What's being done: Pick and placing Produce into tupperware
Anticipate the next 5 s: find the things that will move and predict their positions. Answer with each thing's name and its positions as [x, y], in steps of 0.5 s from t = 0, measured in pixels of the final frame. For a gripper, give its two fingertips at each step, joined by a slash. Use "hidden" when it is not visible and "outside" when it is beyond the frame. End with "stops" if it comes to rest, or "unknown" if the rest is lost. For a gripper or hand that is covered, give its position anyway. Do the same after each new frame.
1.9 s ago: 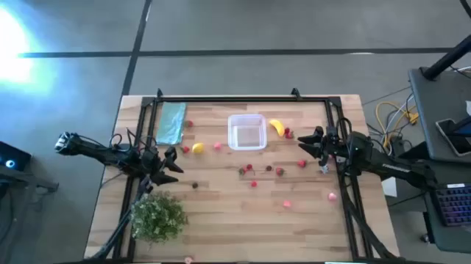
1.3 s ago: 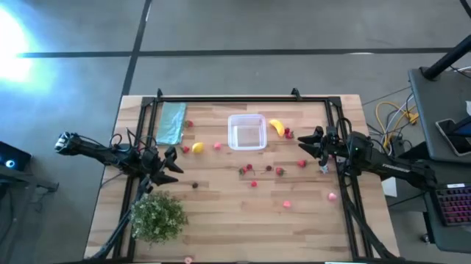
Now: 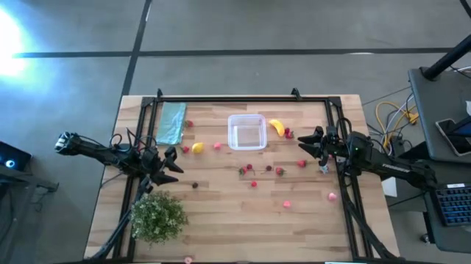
robot's right gripper: [298, 144]/[298, 139] [298, 144]/[298, 139] [298, 144]/[298, 138] [301, 134]/[301, 129] [319, 123]/[316, 118] [311, 131]/[310, 124] [296, 144]/[297, 139] [295, 145]/[296, 140] [292, 149]/[294, 144] stops

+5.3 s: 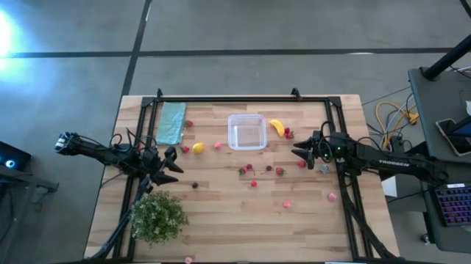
robot's right gripper: [291, 151]/[293, 145] [307, 129]/[306, 123] [317, 138]/[315, 127] [302, 143]/[300, 133] [297, 138]/[297, 134] [289, 131]/[290, 127] [277, 131]/[279, 127] [278, 129]/[281, 125] [294, 130]/[298, 126] [322, 144]/[328, 140] [332, 168]/[336, 161]

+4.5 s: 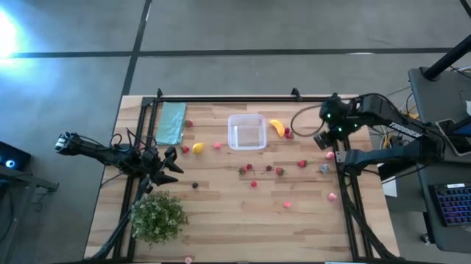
robot's right gripper: [322, 144]/[328, 140] [332, 168]/[336, 161] [333, 165]/[337, 158] [332, 166]/[332, 157] [301, 153]/[309, 150] [313, 153]/[321, 156] [279, 155]/[285, 152] [262, 101]/[268, 99] [263, 110]/[268, 105] [274, 117]/[278, 110] [288, 132]/[294, 127]

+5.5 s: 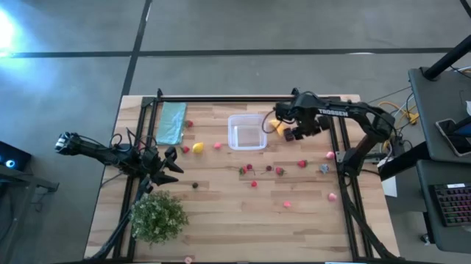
robot's right gripper: [304, 139]/[312, 136] [318, 150]/[326, 152] [321, 153]/[325, 159] [319, 154]/[322, 161] [319, 154]/[322, 160] [326, 145]/[327, 152] [328, 144]/[329, 151] [324, 150]/[325, 157] [325, 150]/[327, 157] [328, 155]/[329, 162] [329, 152]/[330, 159]

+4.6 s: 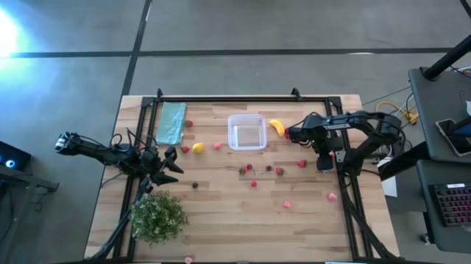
small pink peach: [330, 155] [330, 155] [330, 155] [331, 155] [332, 155] hidden hidden hidden hidden [255, 125] [242, 135]
robot's right gripper: [328, 155]/[329, 162] [330, 152]/[330, 159] [330, 152]/[330, 161] [331, 152]/[331, 164] [332, 153]/[332, 164] [331, 154]/[331, 162] [329, 155]/[329, 161] [318, 140]/[318, 146] [287, 123]/[289, 129] [251, 120]/[255, 126] [241, 133]/[247, 139]

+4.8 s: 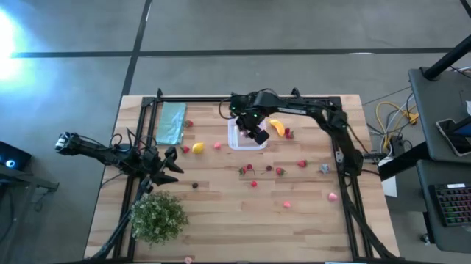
red strawberry: [302, 164] [302, 164] [302, 164] [302, 164] [302, 164] [302, 164] [302, 164] [302, 164] [302, 164] [292, 160] [281, 155]
robot's right gripper: [241, 132]/[246, 137] [235, 132]/[245, 140] [234, 125]/[248, 129] [243, 103]/[257, 109] [276, 89]/[291, 95] [280, 112]/[292, 122] [288, 134]/[297, 145] [300, 155]/[307, 167] [300, 157]/[307, 169] [289, 148]/[301, 158] [281, 148]/[294, 156]

